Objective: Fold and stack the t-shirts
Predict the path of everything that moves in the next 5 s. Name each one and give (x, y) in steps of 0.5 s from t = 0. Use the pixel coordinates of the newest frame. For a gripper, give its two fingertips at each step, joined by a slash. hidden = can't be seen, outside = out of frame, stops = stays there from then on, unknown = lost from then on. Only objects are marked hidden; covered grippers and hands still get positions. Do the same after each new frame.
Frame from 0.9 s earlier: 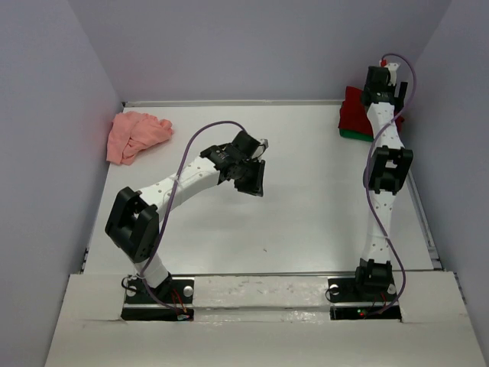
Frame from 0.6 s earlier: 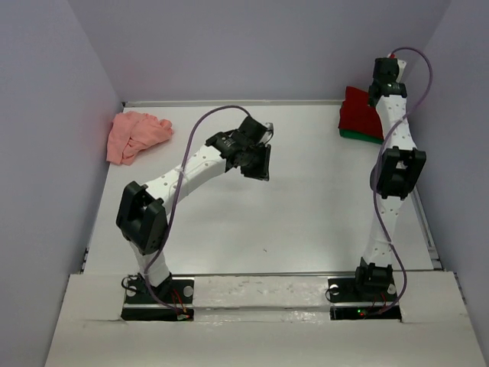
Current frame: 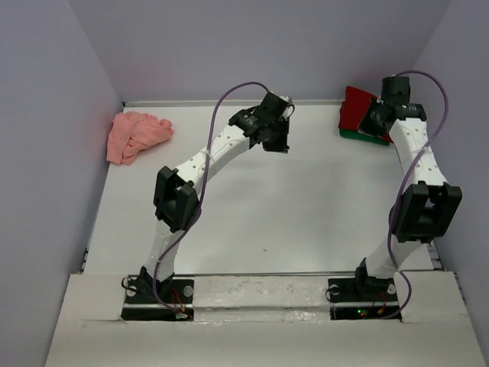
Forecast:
robot's left gripper: (287, 152)/(287, 152) (267, 159)/(267, 159) (226, 151)/(226, 151) (228, 154)/(228, 154) (234, 172)/(234, 172) (246, 180)/(246, 180) (256, 181)/(256, 181) (257, 182)/(257, 182) (259, 181)/(259, 181) stops
robot's right gripper: (358, 130)/(358, 130) (353, 125)/(353, 125) (330, 132)/(330, 132) (331, 120)/(331, 120) (350, 106)/(350, 106) (375, 94)/(375, 94) (365, 112)/(365, 112) (364, 123)/(364, 123) (364, 124)/(364, 124) (370, 104)/(370, 104) (337, 114)/(337, 114)

